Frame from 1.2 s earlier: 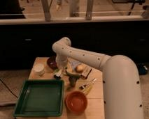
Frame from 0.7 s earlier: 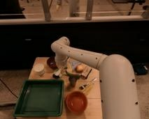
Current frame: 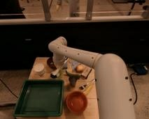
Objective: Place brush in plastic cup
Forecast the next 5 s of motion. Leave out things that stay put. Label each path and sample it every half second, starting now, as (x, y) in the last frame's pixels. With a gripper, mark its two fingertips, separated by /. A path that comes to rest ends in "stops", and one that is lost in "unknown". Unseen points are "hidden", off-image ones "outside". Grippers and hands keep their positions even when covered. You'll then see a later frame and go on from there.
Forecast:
white dish brush: (58, 70) (58, 70) (58, 70) (57, 70) (57, 70) (57, 70) (61, 72) (66, 73) stops
robot's right gripper: (59, 71)/(59, 70) (59, 71)/(58, 71) (59, 71)/(58, 71) (58, 71)/(57, 71) (59, 72)/(57, 70) (63, 75)/(53, 68) (64, 75)/(53, 68) stops

